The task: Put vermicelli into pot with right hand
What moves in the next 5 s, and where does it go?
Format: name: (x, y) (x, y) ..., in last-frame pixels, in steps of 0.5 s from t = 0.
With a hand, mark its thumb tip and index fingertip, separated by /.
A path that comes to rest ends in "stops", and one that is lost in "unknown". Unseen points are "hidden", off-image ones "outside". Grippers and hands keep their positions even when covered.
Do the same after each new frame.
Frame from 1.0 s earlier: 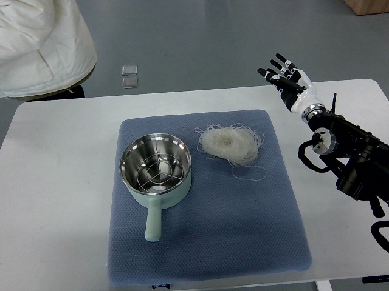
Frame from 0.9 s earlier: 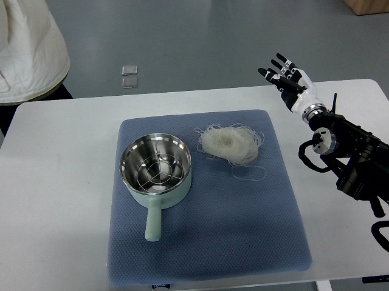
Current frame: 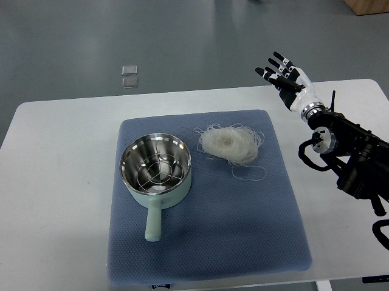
white vermicelli bundle: (230, 144) (230, 144) (230, 144) (230, 144) (230, 144) (229, 143) (228, 136) (181, 112) (141, 135) (150, 167) (150, 168)
right robot hand: (257, 70)/(275, 53) (247, 75)/(263, 53) (231, 91)/(239, 59) (221, 119)/(210, 79) (229, 147)/(200, 114) (236, 157)/(207, 129) (233, 146)/(211, 122) (188, 121)/(165, 93) (152, 144)/(118, 115) (164, 170)/(119, 147) (198, 118)/(186, 92)

